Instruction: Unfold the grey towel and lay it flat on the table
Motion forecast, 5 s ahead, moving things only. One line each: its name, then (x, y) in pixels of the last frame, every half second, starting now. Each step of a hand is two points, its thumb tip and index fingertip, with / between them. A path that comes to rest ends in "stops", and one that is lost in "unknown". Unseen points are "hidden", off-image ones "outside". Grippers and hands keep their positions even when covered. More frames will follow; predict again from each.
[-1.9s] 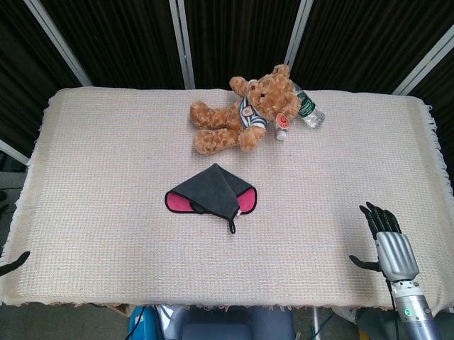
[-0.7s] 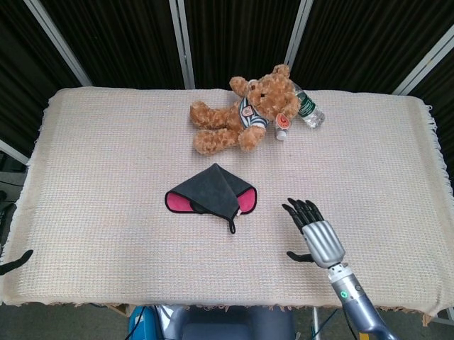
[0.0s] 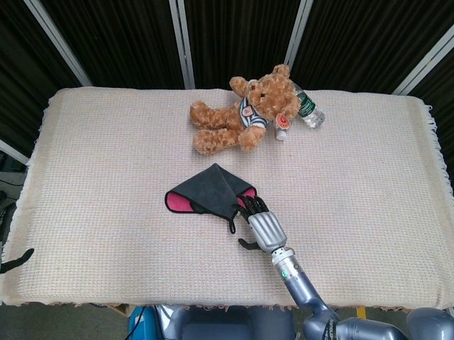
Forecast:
grey and pink towel: (212, 193) (212, 193) (212, 193) (213, 193) (214, 191) (224, 195) (224, 195) (225, 195) (226, 194) (224, 191) (228, 179)
left robot hand: (33, 249)/(15, 203) (34, 250)/(17, 204) (36, 250)/(19, 205) (37, 251)/(21, 207) (48, 249)/(34, 205) (103, 229)/(96, 188) (175, 228)/(167, 181) (196, 233)/(190, 192) (186, 223)/(184, 207) (178, 205)/(177, 199) (181, 172)/(181, 164)
right robot hand: (239, 240)/(233, 207) (230, 230)/(229, 214) (229, 225)/(228, 217) (231, 224)/(230, 216) (238, 212)/(236, 203) (245, 188)/(242, 177) (244, 183)/(241, 172) (247, 182)/(244, 171) (249, 184)/(247, 173) (258, 184)/(256, 174) (274, 171)/(272, 160)

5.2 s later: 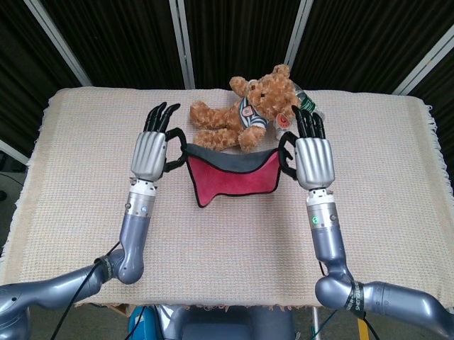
grey and pink towel: (232, 172) (238, 146) (243, 163) (234, 196) (231, 208) (238, 215) (241, 222) stops
brown teddy bear: (248, 112) (248, 112) (250, 116) (267, 138) stops
left robot hand: (185, 156)/(184, 148) (199, 122)/(199, 113) (194, 171)/(193, 165) (175, 212)/(174, 206) (172, 230)/(170, 225) (167, 243)/(168, 227) (161, 265)/(168, 229) (169, 262)/(176, 237) (203, 260)/(210, 241) (222, 263)/(228, 247) (224, 264)/(230, 252)
right robot hand: (282, 162)/(280, 152) (284, 137)/(283, 125) (297, 176)/(296, 166) (303, 215)/(301, 206) (306, 233)/(304, 224) (307, 242)/(304, 224) (309, 262)/(308, 219) (313, 260)/(315, 216) (316, 256)/(320, 211) (319, 253)/(325, 209) (319, 254)/(326, 209)

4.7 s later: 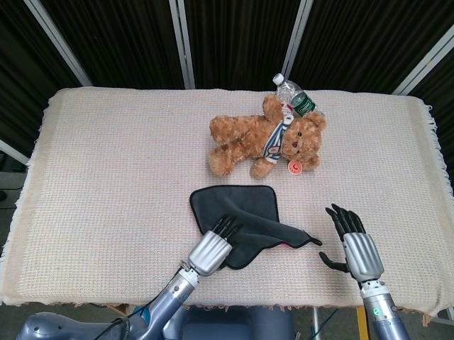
grey and pink towel: (241, 222) (240, 224) (236, 234) (233, 239) stops
left robot hand: (225, 263)/(231, 250) (223, 264)/(228, 254) (194, 274)/(201, 259) (190, 283)/(198, 268) (179, 272)/(196, 238) (168, 240)/(180, 214) (171, 218)/(181, 198) (180, 214)/(192, 196) (178, 218)/(193, 198) (178, 216)/(192, 196) (184, 220)/(198, 206)
right robot hand: (320, 253)/(326, 208) (319, 254)/(326, 210) (319, 256)/(324, 211) (319, 256)/(324, 212) (319, 256)/(324, 211) (322, 252)/(329, 207) (327, 247)/(336, 202) stops

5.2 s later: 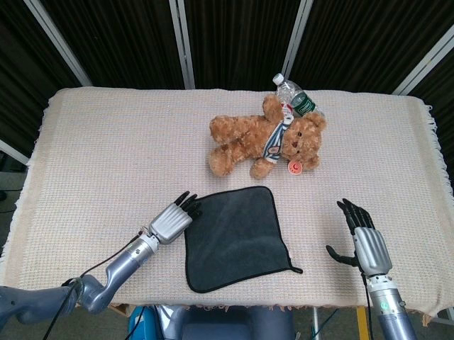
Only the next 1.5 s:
left robot hand: (188, 223)/(201, 213) (180, 220)/(193, 211) (173, 219)/(186, 207) (171, 222)/(187, 203)

